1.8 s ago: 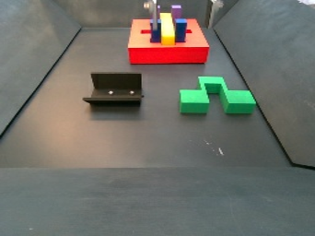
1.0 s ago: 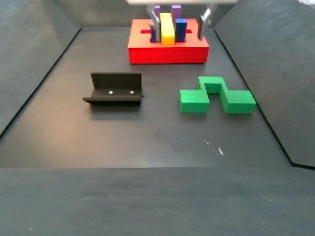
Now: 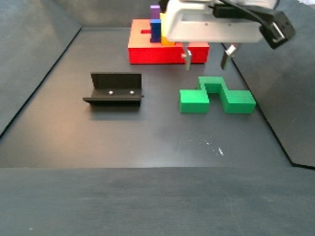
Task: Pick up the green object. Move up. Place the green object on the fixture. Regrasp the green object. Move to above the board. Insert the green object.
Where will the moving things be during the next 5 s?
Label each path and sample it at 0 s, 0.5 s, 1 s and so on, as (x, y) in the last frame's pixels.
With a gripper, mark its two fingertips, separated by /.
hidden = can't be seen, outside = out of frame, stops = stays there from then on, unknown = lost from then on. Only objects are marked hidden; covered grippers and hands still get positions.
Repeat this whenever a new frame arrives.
green arch-shaped block: (217, 96) (217, 96) (217, 96) (217, 96) (217, 96) (217, 96) (217, 96) (217, 97) (220, 96) (222, 95) (223, 96)
gripper: (187, 68)/(220, 68) (192, 71)/(225, 71) (194, 76)/(226, 76) (195, 80)/(227, 79) (196, 84)/(227, 82) (195, 85)/(227, 84) (196, 86)/(228, 85) (203, 87)/(223, 86) (207, 87)/(221, 86) stops

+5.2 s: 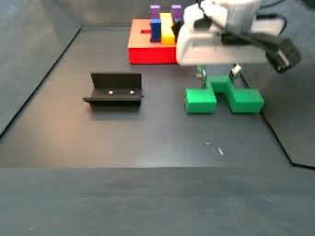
green arch-shaped block: (223, 96) (227, 79) (204, 74) (184, 67) (163, 58) (149, 56) (138, 57) (126, 66) (115, 75) (110, 79) (109, 81)
gripper: (207, 83)/(222, 83) (208, 69)/(224, 69) (191, 62)/(208, 63) (175, 56)/(191, 58) (157, 42)/(174, 44) (143, 38)/(159, 40) (132, 39)/(148, 40) (118, 47)/(134, 47) (108, 56)/(124, 57) (100, 62)/(115, 63) (102, 63)/(118, 63)

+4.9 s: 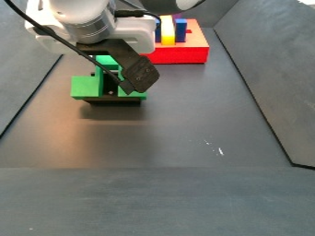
gripper: (102, 63)/(118, 63) (92, 63)/(127, 63) (86, 59)/(125, 60) (71, 43)/(113, 40) (59, 41)/(103, 37) (51, 38)/(96, 34) (56, 37)/(99, 32) (55, 36)/(99, 33) (48, 31)/(93, 33) (59, 30)/(101, 33) (76, 33)/(116, 34)

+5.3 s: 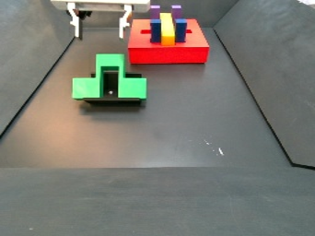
green arch-shaped block: (109, 82) (109, 82) (109, 82) (109, 82) (109, 82) (109, 82) (111, 81) (112, 80) (112, 80) (110, 77) (105, 71)
gripper: (79, 38)/(119, 39) (85, 46)/(124, 48) (90, 54)/(127, 55) (93, 60)/(129, 60) (94, 66)/(129, 66) (93, 67)/(128, 68) (95, 70)/(130, 70) (105, 70)/(121, 70) (104, 69)/(120, 69) (104, 69)/(120, 69) (98, 55)/(114, 56)

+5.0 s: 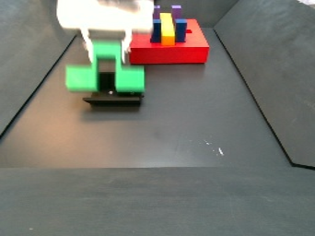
green arch-shaped block: (105, 71) (94, 11) hidden hidden hidden hidden hidden (161, 2) (162, 6) (163, 9) (167, 8)
gripper: (98, 55)/(114, 56) outside outside outside outside outside outside outside outside outside outside

